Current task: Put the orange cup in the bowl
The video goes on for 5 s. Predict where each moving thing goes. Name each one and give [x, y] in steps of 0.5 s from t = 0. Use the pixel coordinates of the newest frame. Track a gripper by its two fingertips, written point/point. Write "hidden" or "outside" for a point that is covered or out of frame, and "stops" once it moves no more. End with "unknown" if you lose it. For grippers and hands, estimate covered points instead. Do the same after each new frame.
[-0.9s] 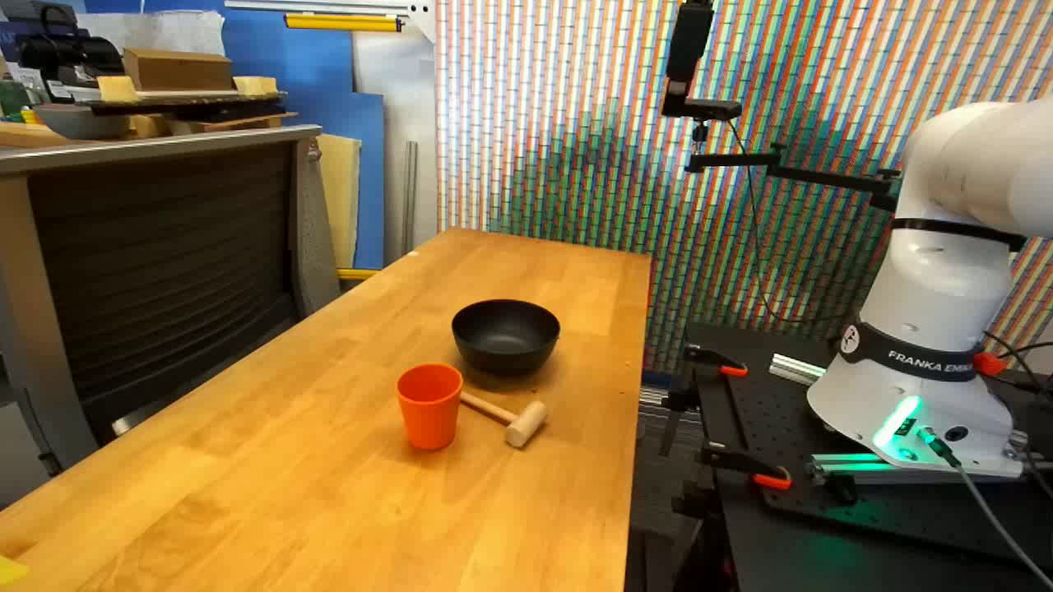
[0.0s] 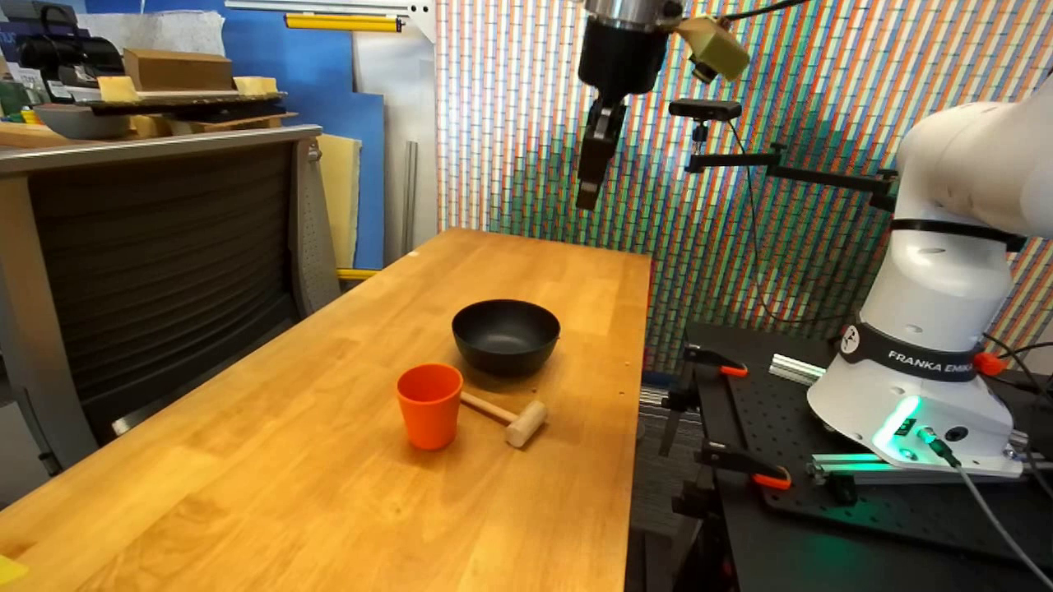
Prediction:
orange plastic cup: [429, 406] [429, 406] [429, 406] [421, 405] [408, 403] [394, 402] stops
gripper: [589, 192]/[585, 205] [534, 259]/[534, 260] [499, 306]/[494, 322] [459, 339]/[443, 390] [418, 338]/[395, 398] [406, 331]/[376, 390] [394, 308]/[357, 366] [447, 387]/[415, 447] [459, 417]/[432, 481] [420, 324]/[381, 380] [393, 317]/[356, 377]

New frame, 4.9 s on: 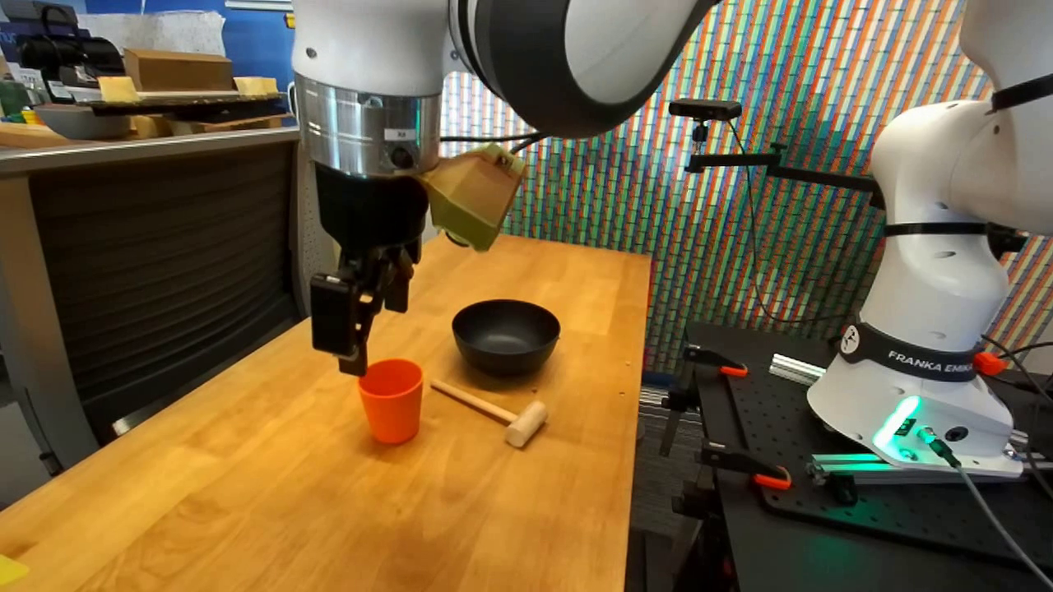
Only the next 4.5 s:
orange plastic cup: [392, 401] [392, 401] [401, 400] [414, 395] [455, 345] [496, 295] [519, 284] [519, 324] [520, 330] [522, 335]
gripper: [393, 309]/[354, 367] [402, 361]/[378, 425] [411, 412]/[401, 447] [405, 419]/[405, 422] [398, 281]/[397, 284] [495, 241]/[495, 243] [515, 309]/[513, 311] [512, 345]/[510, 347] [492, 316]/[479, 337] [475, 174]/[457, 207]

